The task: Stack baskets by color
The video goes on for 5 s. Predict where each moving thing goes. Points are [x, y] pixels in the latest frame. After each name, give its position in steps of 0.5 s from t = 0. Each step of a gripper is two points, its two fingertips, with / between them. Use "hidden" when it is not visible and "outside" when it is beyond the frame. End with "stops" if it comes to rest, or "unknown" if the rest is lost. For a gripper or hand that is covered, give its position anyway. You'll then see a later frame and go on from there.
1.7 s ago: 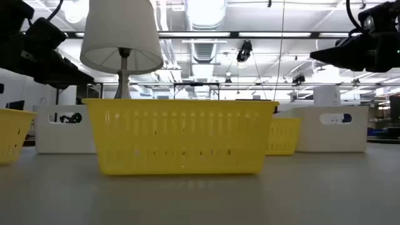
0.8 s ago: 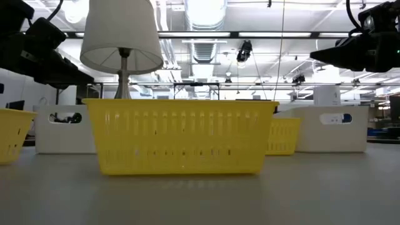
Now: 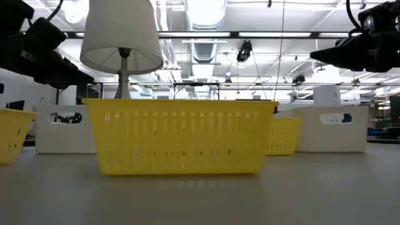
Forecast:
robot's left gripper: [89, 86]/[89, 86] [89, 86]/[89, 86] [89, 86]/[89, 86] [89, 86]/[89, 86] [90, 84]/[90, 84] [102, 37]/[102, 37] [102, 32]/[102, 32] [95, 9]/[95, 8] [99, 2]/[99, 2] outside outside
robot's right gripper: [309, 68]/[309, 68] [309, 68]/[309, 68] [309, 68]/[309, 68] [309, 68]/[309, 68] [309, 68]/[309, 68] [311, 47]/[311, 47] [310, 41]/[310, 41] [304, 42]/[304, 42] [293, 32]/[293, 32] [271, 44]/[271, 44] [262, 61]/[262, 62]

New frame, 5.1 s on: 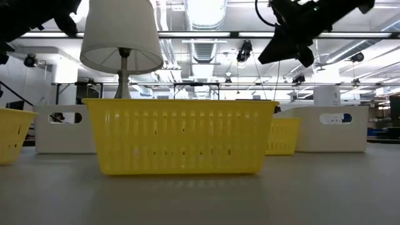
white bin with handle cutouts: [322, 129] [322, 129] [322, 129] [322, 129] [322, 129] [322, 129] [321, 128] [310, 115] [281, 83] [250, 59] [222, 74]
robot's right gripper: [259, 61]/[261, 62] [254, 70]/[260, 75] [269, 93]/[275, 92] [274, 101]/[281, 99] [277, 101]/[288, 99] [273, 120]/[284, 117] [278, 126]/[282, 125] [284, 110]/[284, 110] [291, 74]/[291, 74] [244, 48]/[244, 48] [227, 70]/[227, 70]

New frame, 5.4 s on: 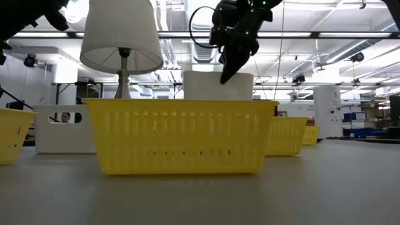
robot's left gripper: outside outside outside outside outside outside outside [136, 31]/[136, 31] [164, 52]/[164, 52] [159, 98]/[159, 98] [173, 110]/[170, 111]
robot's right gripper: [224, 83]/[224, 83] [222, 95]/[222, 95] [223, 101]/[223, 101] [227, 96]/[227, 98] [218, 102]/[218, 102] [217, 64]/[217, 64] [242, 50]/[242, 50] [255, 30]/[255, 30] [268, 28]/[268, 28] [275, 28]/[275, 28] [276, 29]/[276, 29]

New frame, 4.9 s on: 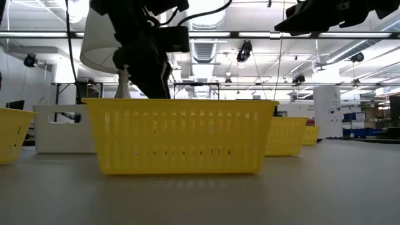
yellow slotted basket: hidden hidden hidden hidden [171, 72] [135, 20] [29, 50] [7, 80] [6, 92] [7, 107] [7, 121]
robot's left gripper: [169, 111]/[166, 111] [180, 124]/[177, 126] [181, 125]/[180, 125] [180, 126]/[180, 126] [186, 48]/[186, 48] outside outside outside outside outside [88, 10]/[82, 8]
robot's right gripper: [276, 29]/[276, 29] [276, 30]/[276, 30] [276, 30]/[276, 30] [276, 31]/[276, 31] [276, 30]/[276, 30] [276, 30]/[276, 30] [275, 37]/[275, 37] [272, 39]/[272, 39] stops

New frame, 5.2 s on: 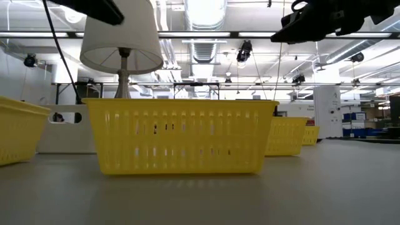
yellow slotted basket: [269, 136] [269, 136] [269, 136] [269, 136] [269, 136] [261, 135] [255, 123] [272, 102] [289, 92] [284, 99] [288, 110]
robot's left gripper: [121, 22]/[118, 22] [158, 16]/[157, 16] [161, 14]/[161, 15] stops
robot's right gripper: [272, 39]/[272, 39] [274, 44]/[274, 44] [281, 70]/[281, 70] [287, 104]/[284, 103] [293, 119]/[277, 118] [291, 137]/[281, 137] [288, 127]/[288, 127] [302, 91]/[302, 91] [302, 86]/[302, 86] [292, 99]/[292, 99] [296, 113]/[296, 113]

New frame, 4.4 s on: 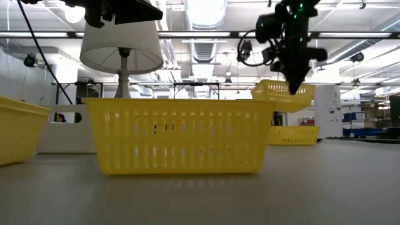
yellow slotted basket: [283, 96] [287, 108] [291, 119] [290, 130] stops
robot's left gripper: [162, 15]/[161, 16] [161, 16]/[161, 16] [161, 16]/[161, 17] [161, 16]/[161, 16] [162, 18]/[162, 18] [167, 23]/[167, 23] [168, 20]/[168, 21] [166, 26]/[166, 26] [164, 30]/[164, 30] [158, 42]/[159, 42] [156, 49]/[156, 48]
robot's right gripper: [293, 95]/[293, 95] [297, 110]/[297, 110] [300, 122]/[300, 122] [294, 115]/[293, 114] [276, 104]/[275, 105] [263, 84]/[263, 84] [259, 63]/[259, 63] [252, 54]/[252, 54] [257, 62]/[257, 62] [260, 67]/[260, 67] [260, 67]/[260, 67]

